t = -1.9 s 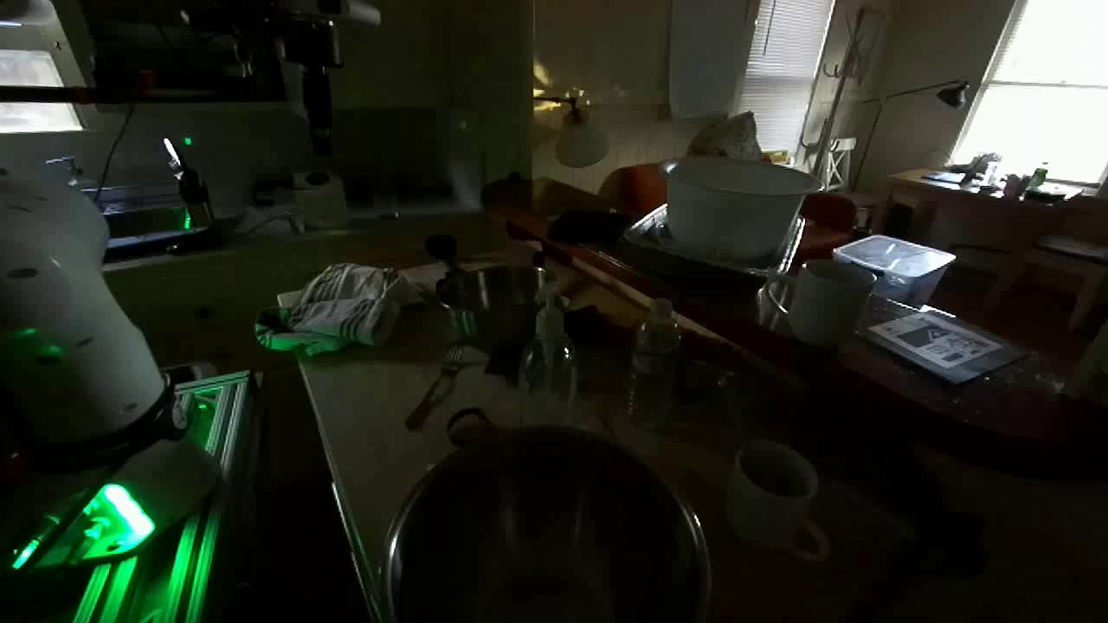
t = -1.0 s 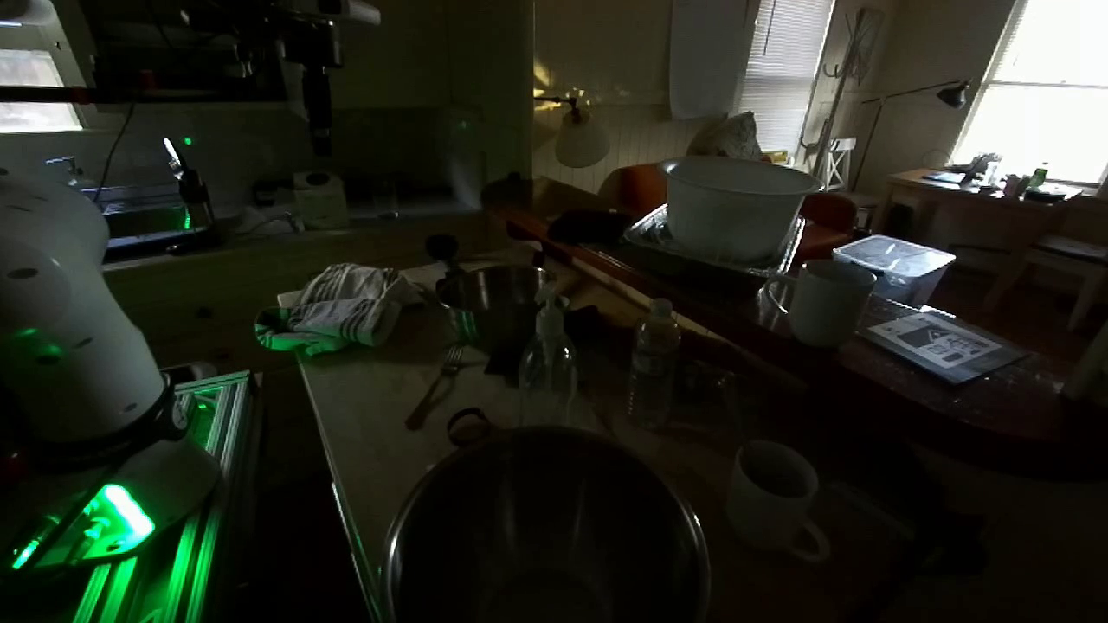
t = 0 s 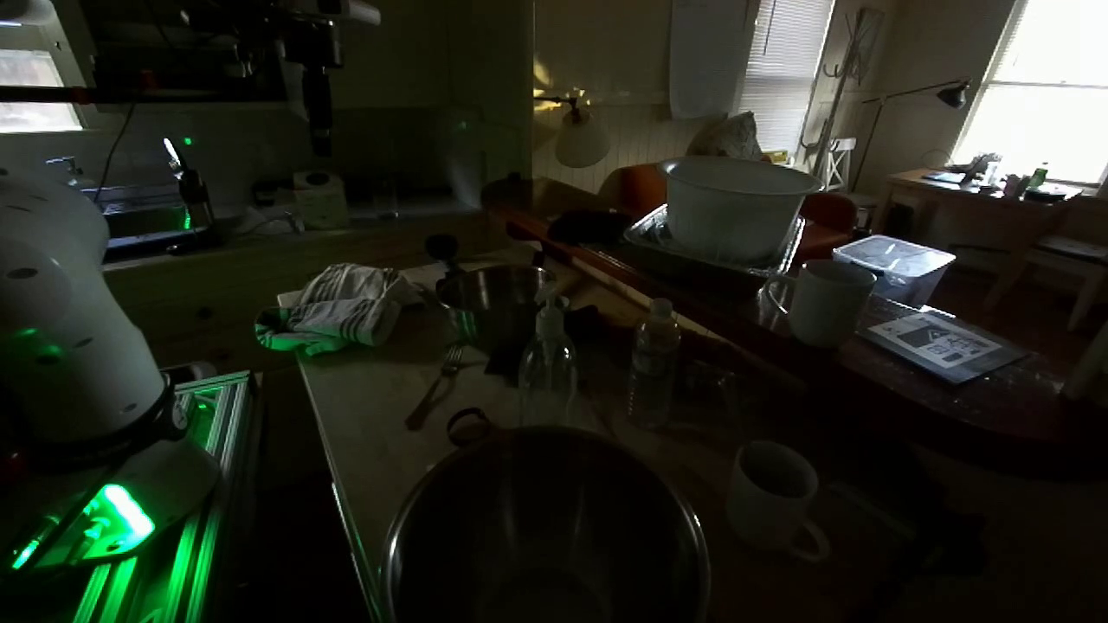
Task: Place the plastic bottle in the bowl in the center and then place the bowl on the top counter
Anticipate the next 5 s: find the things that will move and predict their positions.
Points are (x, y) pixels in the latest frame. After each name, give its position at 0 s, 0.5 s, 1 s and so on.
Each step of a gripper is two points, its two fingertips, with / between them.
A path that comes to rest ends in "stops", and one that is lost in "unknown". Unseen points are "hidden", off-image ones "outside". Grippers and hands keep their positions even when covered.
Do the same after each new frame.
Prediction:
gripper: (326, 156)/(322, 148) (326, 156)/(322, 148) (326, 156)/(322, 148) (326, 156)/(322, 148) (326, 156)/(322, 148) (326, 156)/(322, 148) (333, 153)/(331, 144) (354, 148)/(357, 135) (378, 144)/(387, 128) (420, 173)/(425, 158) (431, 218)/(432, 207)

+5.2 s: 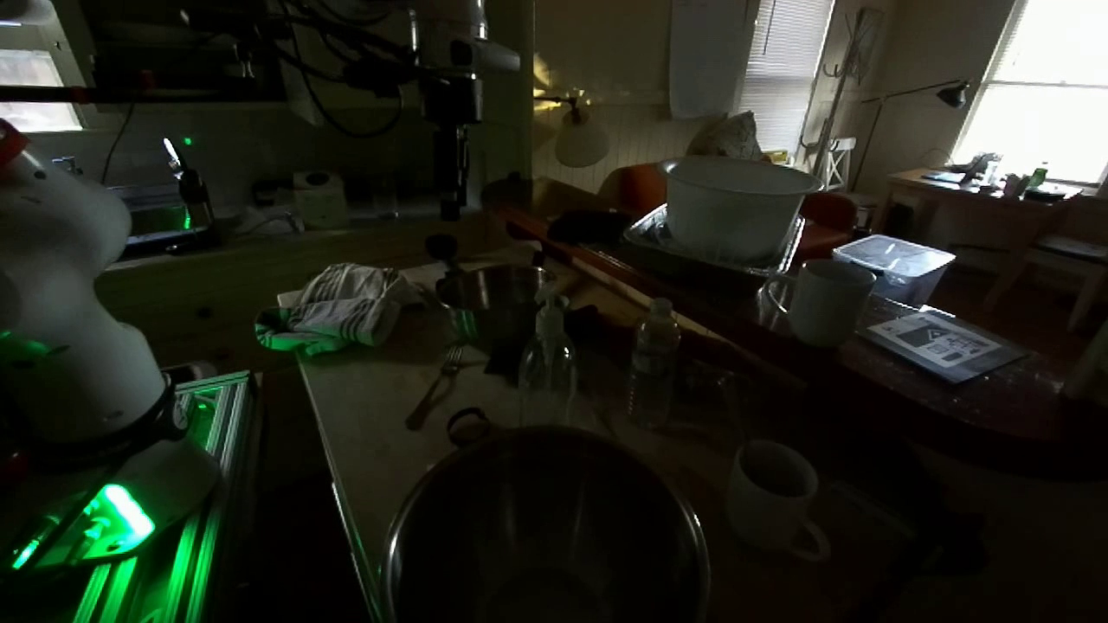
gripper: (452, 221)/(459, 208) (492, 220)/(503, 204) (576, 224)/(574, 202) (602, 221)/(591, 203) (639, 263)/(611, 234) (650, 292)/(627, 260) (680, 291)/(654, 260) (686, 301)/(661, 270) (684, 316)/(662, 286) (669, 324)/(653, 300) (663, 321)/(648, 298)

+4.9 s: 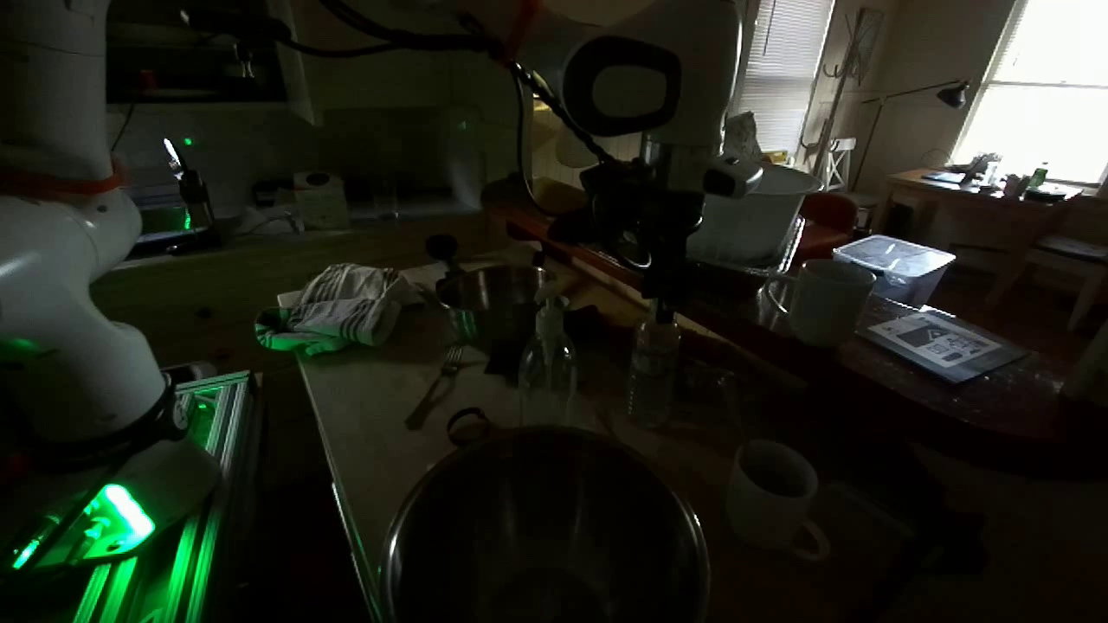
clear plastic water bottle: (653, 365) (653, 365) (653, 365) (650, 359) (602, 296) (523, 239) (492, 218) (496, 267) (490, 296) stops
gripper: (663, 323)/(648, 300) (666, 317)/(649, 295) (664, 319)/(654, 305) (666, 315)/(657, 304) (617, 241)/(607, 232) (531, 168)/(519, 161) (503, 170)/(491, 164) (513, 226)/(502, 218) (521, 251)/(506, 238) (544, 238)/(513, 213) (547, 214)/(515, 192)

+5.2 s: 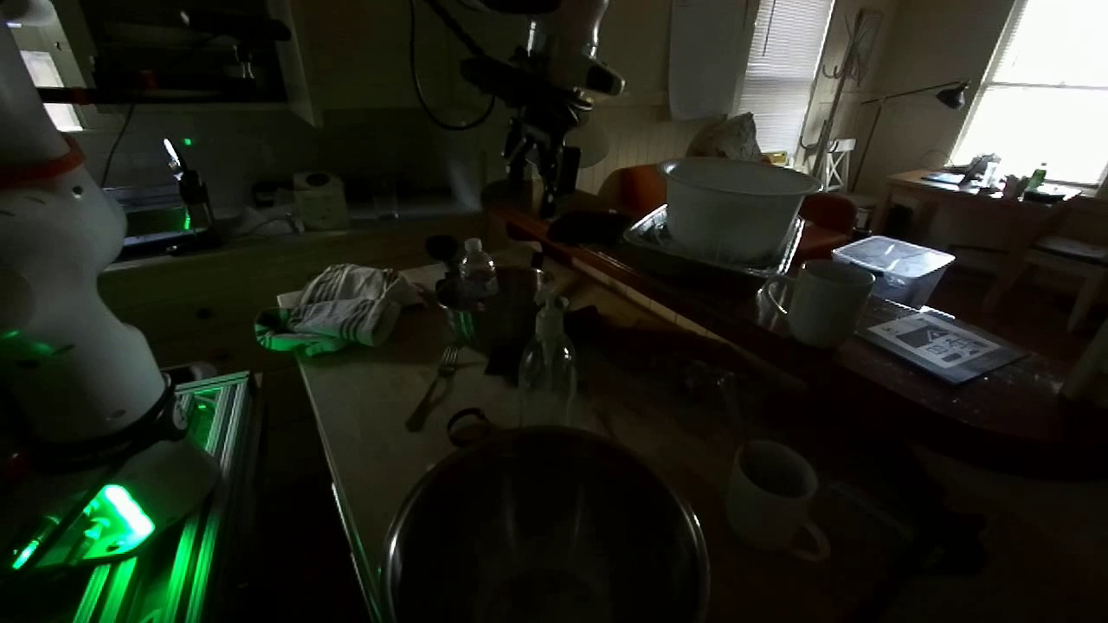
clear plastic water bottle: (483, 291) (483, 291) (483, 291) (483, 291) (483, 291) (483, 289) (484, 287) (481, 276) (472, 255) (474, 210) (478, 161)
small steel bowl: (493, 306) (493, 306) (493, 306) (493, 306) (493, 306) (493, 305) (493, 304) (488, 294) (476, 276) (477, 232) (480, 183)
gripper: (545, 218)/(513, 195) (588, 259)/(558, 234) (601, 280)/(572, 254) (568, 288)/(533, 269) (559, 320)/(521, 303) (558, 327)/(533, 316) (550, 310)/(545, 309) (523, 316)/(521, 315) (521, 290)/(519, 289) (520, 237)/(518, 236) (526, 192)/(524, 191)

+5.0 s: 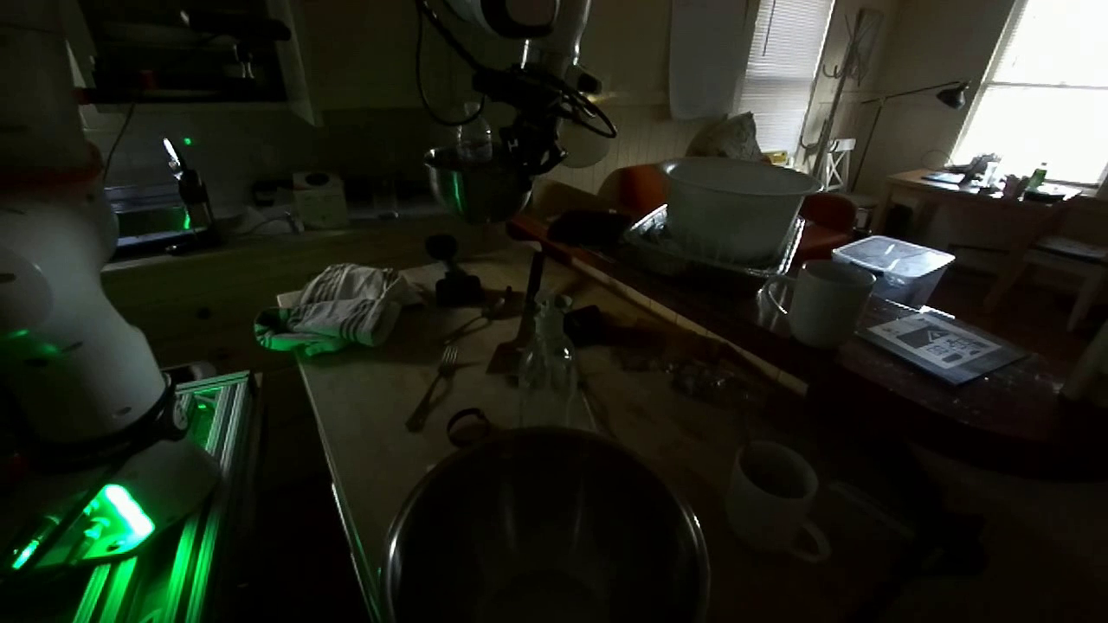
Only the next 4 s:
clear plastic water bottle: (478, 161) (486, 169) (500, 165) (515, 163) (530, 164) (546, 164) (554, 166) stops
small steel bowl: (480, 183) (488, 192) (504, 187) (520, 184) (534, 183) (549, 182) stops
gripper: (526, 192)/(524, 191) (532, 198)/(530, 197) (553, 185)/(551, 185) (545, 191)/(544, 190) (549, 191)/(548, 190) (562, 185)/(562, 184) (565, 187)/(564, 185) (568, 168)/(562, 157) (581, 141)/(564, 137)

